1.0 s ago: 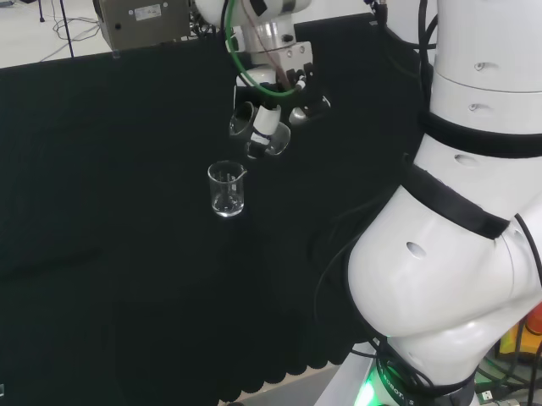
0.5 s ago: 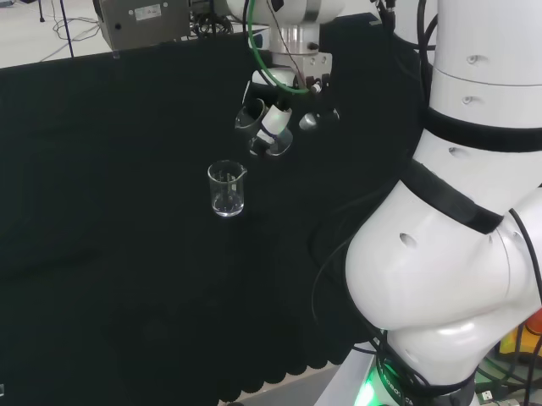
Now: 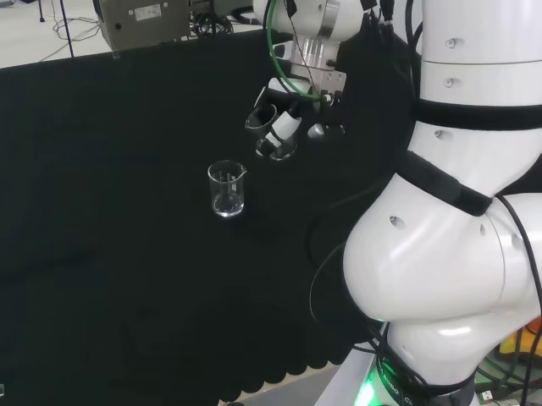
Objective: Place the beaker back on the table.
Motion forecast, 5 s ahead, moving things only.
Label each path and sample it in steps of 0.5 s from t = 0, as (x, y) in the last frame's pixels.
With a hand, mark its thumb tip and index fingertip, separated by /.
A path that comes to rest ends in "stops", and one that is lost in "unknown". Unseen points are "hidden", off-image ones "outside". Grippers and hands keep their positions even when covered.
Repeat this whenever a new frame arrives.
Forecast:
robot hand: (260, 152)/(254, 111) (254, 150)/(252, 114) (251, 151)/(250, 116) (252, 151)/(252, 117) (252, 152)/(252, 119) (247, 156)/(246, 122) (251, 151)/(246, 118) (252, 150)/(247, 115) (251, 140)/(250, 107) (255, 137)/(254, 101) (265, 117)/(273, 77)

